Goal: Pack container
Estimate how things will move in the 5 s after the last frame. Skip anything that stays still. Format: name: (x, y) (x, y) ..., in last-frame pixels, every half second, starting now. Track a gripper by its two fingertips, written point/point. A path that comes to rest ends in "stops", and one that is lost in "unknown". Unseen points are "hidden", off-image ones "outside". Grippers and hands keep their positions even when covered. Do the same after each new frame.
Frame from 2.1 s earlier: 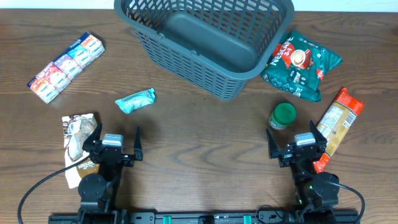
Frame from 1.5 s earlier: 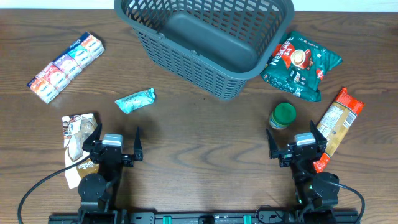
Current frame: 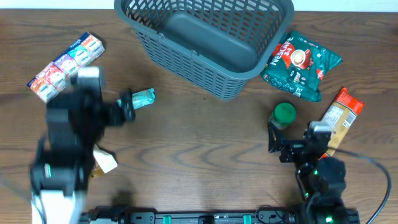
small teal packet: (136, 101) (136, 101) (136, 101) (136, 101) (136, 101) (135, 101) (130, 84) (121, 41) (145, 15) (175, 7) (179, 18)
robot's left gripper: (92, 88)/(130, 86) (109, 85)/(140, 97) (121, 70)/(141, 92) (124, 83)/(140, 103) (127, 94)/(140, 110) (132, 107)/(134, 108) (127, 97)/(128, 98) (102, 63)/(105, 64) outside (160, 11)/(162, 12) outside/(173, 22)
robot's right gripper: (275, 122)/(306, 123) (276, 108)/(310, 109) (275, 108)/(307, 110) (277, 108)/(310, 109) (277, 104)/(311, 106) (278, 103)/(311, 105) (278, 103)/(311, 105) (278, 103)/(311, 105) (277, 103)/(310, 106) stops

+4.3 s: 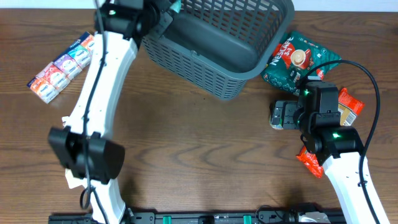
small teal packet: (173, 6) (176, 9) (183, 31) (187, 50) (183, 56) (179, 63) (178, 67) stops
grey plastic basket: (205, 41) (204, 42) (202, 43) (200, 45) (196, 47) (192, 50) stops
robot's left gripper: (158, 9)/(160, 11) (159, 9)/(164, 13) outside/(171, 22) (139, 14)/(163, 37) (132, 32)/(155, 55) (129, 46)/(153, 68) (131, 48)/(156, 71) (133, 17)/(161, 40) (10, 8)/(66, 24) (22, 21)/(59, 39) (47, 50)/(74, 64)

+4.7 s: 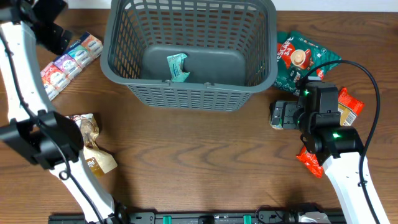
multicoloured tissue multipack: (66, 67) (66, 67) (66, 67) (67, 67) (73, 63) (35, 41) (132, 24) (199, 36) (202, 61) (203, 75) (203, 74)
robot's left gripper: (34, 27)/(66, 45) (44, 56)/(70, 69) (45, 58)/(70, 72) (57, 68)/(76, 78) (71, 73)/(78, 74) (28, 8)/(40, 9) (152, 5)/(158, 17) (185, 32)/(185, 41) (184, 42)/(185, 67) (170, 11)/(182, 45) (38, 37)/(87, 49)
robot's right gripper: (276, 105)/(309, 107) (276, 105)/(309, 108) (277, 103)/(309, 110) (277, 103)/(308, 111) (277, 102)/(309, 111) (277, 103)/(309, 110) (277, 104)/(309, 109) (277, 104)/(309, 109) (277, 105)/(309, 109) (277, 105)/(309, 110) (291, 96)/(325, 103)

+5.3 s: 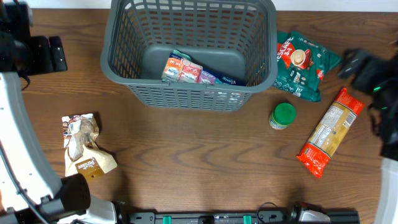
green Nescafe bag: (300, 65) (300, 65) (300, 65) (300, 65) (300, 65) (296, 63) (294, 61) (302, 55) (321, 42) (312, 45) (283, 63)
robot's left gripper: (13, 65)/(59, 59) (33, 79)/(73, 73) (33, 79)/(74, 73) (40, 76)/(80, 72) stops
robot's right gripper: (358, 49)/outside (348, 24)/(377, 37) (315, 63)/(330, 82) (315, 68)/(331, 85) (305, 67)/(319, 81) (291, 66)/(306, 79) (297, 74)/(298, 75) (306, 76)/(306, 76) (352, 52)/(352, 52) outside outside

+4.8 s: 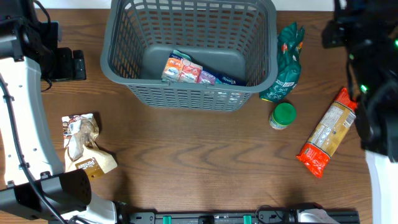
green Nescafe bag: (283, 63) (283, 63) (283, 63) (283, 63) (283, 63) (282, 65) (282, 67) (281, 69) (283, 72) (306, 48) (306, 30)
robot's right gripper: outside outside (311, 7)/(352, 12) (300, 23)/(335, 29) (283, 44)/(314, 48) (273, 61)/(301, 65) (278, 68)/(291, 70) (285, 68)/(288, 69) (290, 69)/(292, 70) (312, 46)/(315, 46) (346, 6)/(350, 6)

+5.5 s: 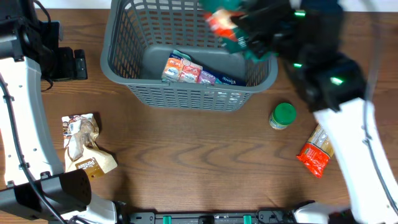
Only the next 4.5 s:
small teal packet: (178, 65) (177, 65) (168, 70) (162, 73) stops
multicoloured tissue multipack: (203, 74) (203, 75) (202, 81) (201, 84) stops
green Nescafe bag: (239, 26) (196, 41) (200, 49) (203, 54) stops
robot's left gripper: (43, 75)/(83, 72) (43, 75)/(83, 71) (44, 75)/(83, 71) (44, 75)/(83, 71) (44, 75)/(83, 71) (26, 81)/(67, 74) stops
robot's right gripper: (235, 13)/(238, 10) (201, 44)/(202, 42) (198, 51)/(217, 25) (256, 4)/outside (335, 53)/(379, 68) (302, 86)/(337, 98) (277, 106)/(306, 115) (274, 116)/(301, 125) (277, 108)/(304, 117) (273, 114)/(299, 123)

